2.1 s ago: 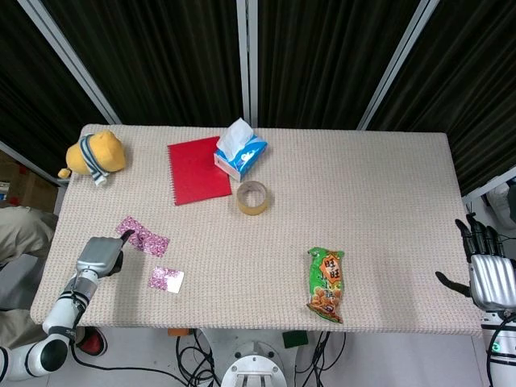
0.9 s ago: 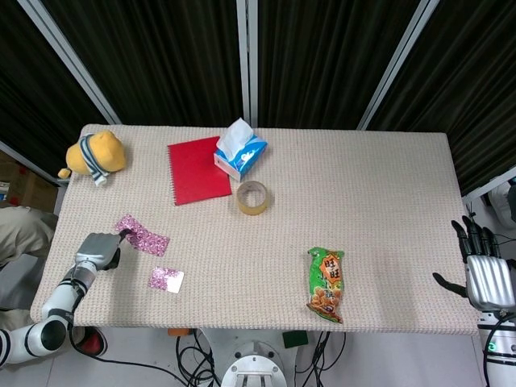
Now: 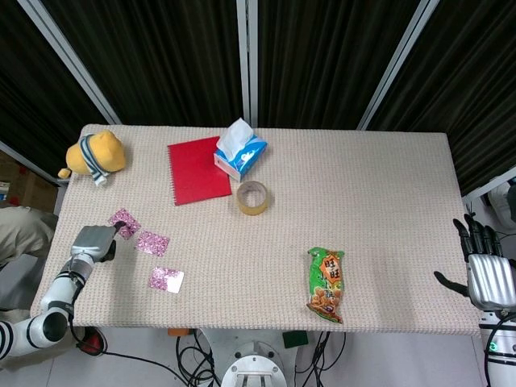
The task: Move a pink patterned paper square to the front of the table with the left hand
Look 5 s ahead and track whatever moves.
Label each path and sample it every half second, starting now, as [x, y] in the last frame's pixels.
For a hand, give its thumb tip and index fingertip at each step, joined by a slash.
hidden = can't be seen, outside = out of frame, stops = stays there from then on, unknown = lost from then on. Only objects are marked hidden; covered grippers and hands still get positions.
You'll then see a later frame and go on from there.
pink patterned paper square: [152, 244] [152, 244] [152, 244] [152, 244] [153, 244] [156, 246] [159, 258] [162, 276] stops
left robot hand: [114, 241]/[126, 224] [133, 249]/[146, 218] [146, 257]/[164, 223] [148, 255]/[165, 226] [149, 254]/[162, 229] [152, 257]/[162, 234] [155, 268]/[164, 246] [154, 286]/[164, 263] [156, 289]/[167, 266] [154, 284]/[167, 256] [135, 253]/[148, 224]

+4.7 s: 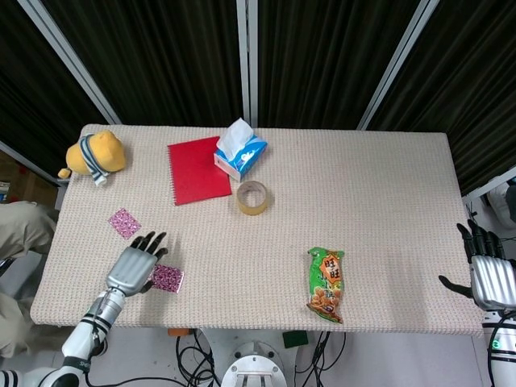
pink patterned paper square: [125, 223] [125, 223] [125, 223] [125, 223] [125, 223] [125, 223] [124, 223] [125, 222] [130, 229] [143, 260] [156, 277]
left robot hand: [153, 282]/[167, 251] [126, 239]/[139, 210] [116, 235]/[131, 208] [115, 235]/[131, 209] [115, 234]/[131, 209] [117, 233]/[132, 210] [119, 233]/[132, 212] [122, 232]/[133, 211] [128, 239]/[138, 218] [133, 269]/[143, 242] [145, 286]/[152, 258]
right robot hand: [439, 277]/[457, 223] [440, 277]/[460, 224] [439, 278]/[457, 225] [434, 277]/[450, 224] [431, 278]/[446, 225] [432, 279]/[446, 226] [433, 280]/[448, 226] [432, 279]/[446, 225] [430, 276]/[444, 223] [429, 272]/[441, 219] [429, 272]/[441, 218]

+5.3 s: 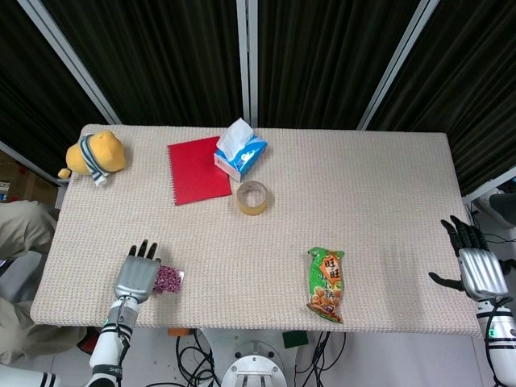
left robot hand: [154, 289]/[160, 262] [161, 289]/[166, 261] [163, 289]/[169, 259] [164, 289]/[170, 259] [163, 289]/[169, 259] [162, 289]/[168, 259] [159, 289]/[173, 258] [157, 288]/[171, 265] [157, 288]/[172, 265] [158, 289]/[174, 263] [147, 281]/[162, 246]

